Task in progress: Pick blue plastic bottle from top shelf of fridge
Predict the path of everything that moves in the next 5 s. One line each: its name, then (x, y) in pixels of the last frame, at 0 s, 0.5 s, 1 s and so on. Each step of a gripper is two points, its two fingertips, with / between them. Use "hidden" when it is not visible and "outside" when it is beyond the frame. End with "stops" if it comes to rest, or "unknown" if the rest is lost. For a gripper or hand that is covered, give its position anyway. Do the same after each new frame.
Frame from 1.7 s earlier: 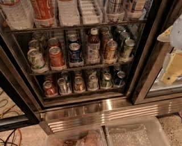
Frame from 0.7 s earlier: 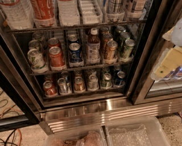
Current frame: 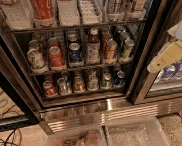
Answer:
robot gripper with yellow fingers: (150, 70)/(149, 67) (150, 69)/(149, 66) (147, 62)/(147, 59) (144, 53)/(144, 50) (142, 47)/(141, 44) (138, 40)/(138, 37) (132, 34)/(132, 31) (126, 31)/(127, 28) (124, 29)/(124, 26) (121, 28)/(122, 25) (118, 24)/(119, 21)

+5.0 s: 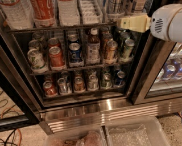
robot gripper with yellow fingers: (118, 24)/(119, 21) (115, 21)/(116, 19) (114, 20)/(115, 18) (113, 20)/(114, 18) (112, 20)/(114, 18) (116, 19)/(121, 15) (119, 17)/(130, 11) (121, 15)/(138, 8) (121, 14)/(142, 7) (120, 10)/(142, 4) (123, 8)/(143, 4)

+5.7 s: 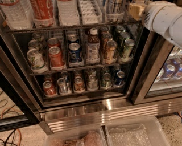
robot gripper with yellow fingers: (129, 7)/(144, 4) (128, 7)/(144, 3) (127, 7)/(144, 3) (121, 8)/(143, 3) (122, 7)/(143, 3) (126, 6)/(143, 3) (126, 5)/(144, 2) (125, 5)/(143, 2) stops

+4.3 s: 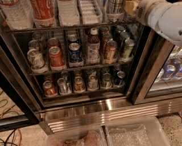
blue-labelled plastic tea bottle: (135, 7) (134, 7) (135, 6) (135, 5) (135, 4) (135, 3) (135, 3) (134, 3) (134, 5) (135, 9) (136, 13)
robot gripper with yellow fingers: (124, 5)/(142, 3) (124, 5)/(141, 3) (125, 4)/(141, 2) (125, 2)/(142, 1) (125, 1)/(142, 0) (126, 0)/(142, 0) (126, 0)/(142, 0) (124, 0)/(141, 0) (124, 1)/(142, 0) (124, 7)/(143, 1) (125, 11)/(144, 4)

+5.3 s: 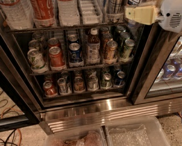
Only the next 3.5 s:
blue-labelled plastic tea bottle: (136, 14) (136, 15) (133, 16) (128, 16) (124, 17) (119, 18) (113, 19) (109, 20)
robot gripper with yellow fingers: (126, 13)/(145, 5) (126, 14)/(145, 6) (122, 18)/(141, 9) (117, 21)/(136, 13) (113, 24)/(132, 15) (108, 26)/(127, 17) (102, 28)/(121, 19) (96, 31)/(116, 22)

